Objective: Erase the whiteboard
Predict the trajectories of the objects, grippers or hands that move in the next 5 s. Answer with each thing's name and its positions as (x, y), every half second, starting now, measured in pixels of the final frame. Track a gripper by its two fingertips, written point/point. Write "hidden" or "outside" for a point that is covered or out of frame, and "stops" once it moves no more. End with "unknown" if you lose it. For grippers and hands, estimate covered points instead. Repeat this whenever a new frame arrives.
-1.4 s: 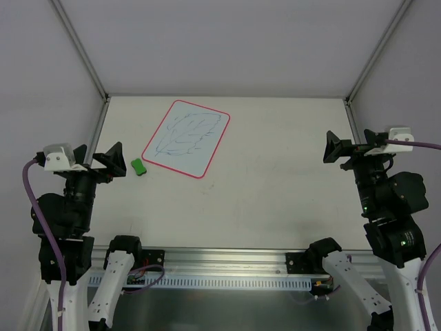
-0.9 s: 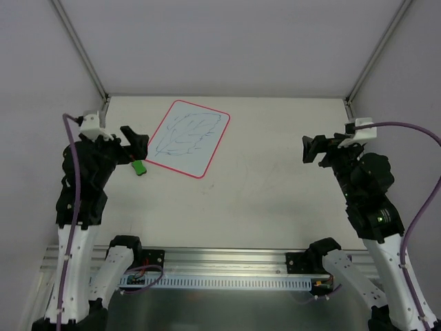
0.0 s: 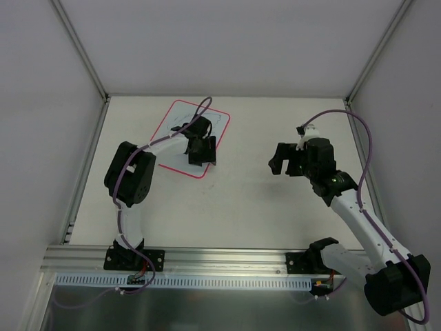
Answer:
red-framed whiteboard: (187, 138) (187, 138) (187, 138) (187, 138) (194, 143) (214, 167) (214, 167) (214, 167) (216, 169) (221, 176) (224, 180)
robot's left gripper: (203, 164)/(215, 163) (233, 179)/(237, 179) (218, 165)/(228, 166) (201, 163)/(209, 164) (220, 169)/(223, 169) (248, 188)/(255, 190) (197, 159)/(214, 157) (137, 152)/(158, 142) (129, 159)/(149, 148) (132, 164)/(151, 154) (133, 166)/(145, 159)
robot's right gripper: (270, 162)/(292, 162) (269, 163)/(291, 163) (268, 164)/(289, 164) (267, 164)/(289, 164) (268, 164)/(289, 164) (269, 164)/(291, 164) (262, 171)/(282, 171) (248, 184)/(260, 182) (251, 186)/(253, 186) (260, 197)/(262, 196) (260, 197)/(262, 196)

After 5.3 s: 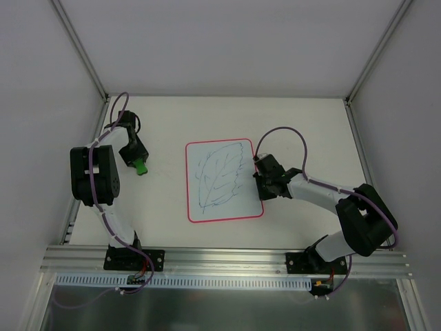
green eraser: (140, 166) (164, 161) (196, 157) (205, 159) (200, 159) (198, 167) (201, 183) (203, 171) (205, 153) (208, 155) (197, 168)
robot's left gripper: (135, 165)/(143, 161) (153, 161)/(159, 159) (200, 154)/(206, 155) (202, 156)/(208, 158) (212, 164)/(218, 165) (190, 158)/(196, 158) (199, 188)/(206, 189) (203, 172)/(209, 173) (202, 148)/(208, 149) (211, 153)/(217, 155) (186, 165)/(192, 165)

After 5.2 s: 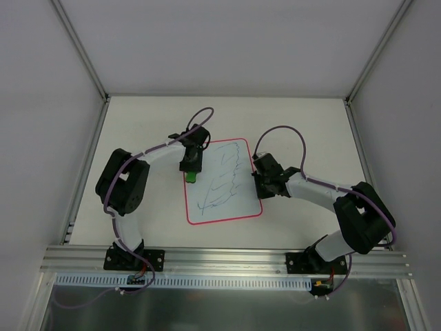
green eraser: (192, 174) (202, 182) (200, 183) (198, 184) (198, 184) (198, 184) (199, 192) (215, 205) (202, 201) stops
robot's left gripper: (190, 173)/(196, 174) (202, 183)/(209, 185) (196, 182)/(205, 183) (190, 186)/(202, 187) (191, 185)/(202, 187) (195, 183)/(203, 185) (191, 193)/(199, 194) (214, 206)/(221, 209) (197, 203)/(205, 204) (190, 204)/(204, 206) (192, 198)/(204, 201)

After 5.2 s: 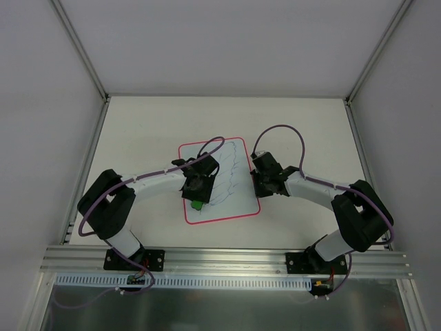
green eraser: (198, 201) (198, 201) (204, 202) (209, 206) (198, 207) (204, 181) (207, 175) (208, 192) (202, 179) (208, 181) (206, 168)
robot's left gripper: (195, 199)/(205, 201) (196, 199)/(203, 201) (206, 201)/(213, 203) (202, 204)/(209, 205) (194, 214)/(201, 215) (203, 177)/(209, 178) (204, 176)/(210, 178) (205, 196)/(211, 198) (196, 177)/(202, 178) (216, 193)/(222, 195) (196, 156)/(202, 157)

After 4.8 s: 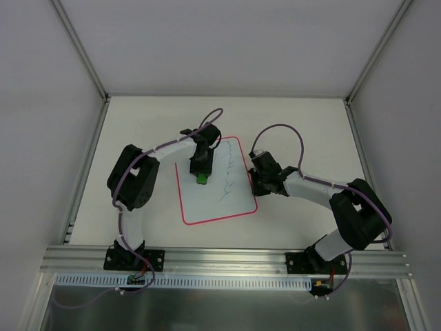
green eraser: (203, 175) (210, 159) (215, 160) (205, 164) (224, 180) stops
robot's left gripper: (201, 176)/(207, 176) (201, 150)/(207, 151) (217, 162)/(223, 164) (198, 164)/(204, 164) (224, 182)/(230, 184) (211, 171)/(233, 176) (175, 181)/(198, 180) (167, 195)/(190, 192) stops
robot's right gripper: (254, 192)/(254, 192) (254, 192)/(254, 192) (254, 192)/(254, 192) (254, 192)/(254, 192) (254, 192)/(254, 192) (258, 193)/(267, 191) (233, 179)/(248, 177) (223, 176)/(237, 176) (225, 178)/(235, 178) (223, 178)/(233, 178) (221, 180)/(231, 179)

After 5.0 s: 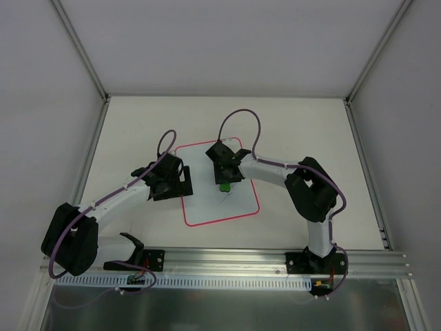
red-framed whiteboard: (216, 181) (216, 181) (216, 181) (218, 180) (222, 178) stops
green eraser: (225, 183) (225, 183) (225, 183) (224, 184) (240, 181) (234, 191) (223, 199) (232, 189) (220, 195) (240, 164) (222, 169)
robot's left gripper: (168, 196)/(191, 192) (168, 196)/(190, 192) (176, 196)/(186, 194) (182, 190)/(183, 190) (184, 188)/(184, 188) (185, 187)/(186, 187) stops
robot's right gripper: (221, 180)/(231, 179) (222, 180)/(231, 179) (223, 181)/(230, 180) (222, 182)/(229, 180) (235, 181)/(242, 179) (227, 192)/(233, 189) (223, 195)/(229, 191) (239, 182)/(246, 179) (215, 195)/(222, 192) (244, 160)/(250, 159) (217, 169)/(224, 166)

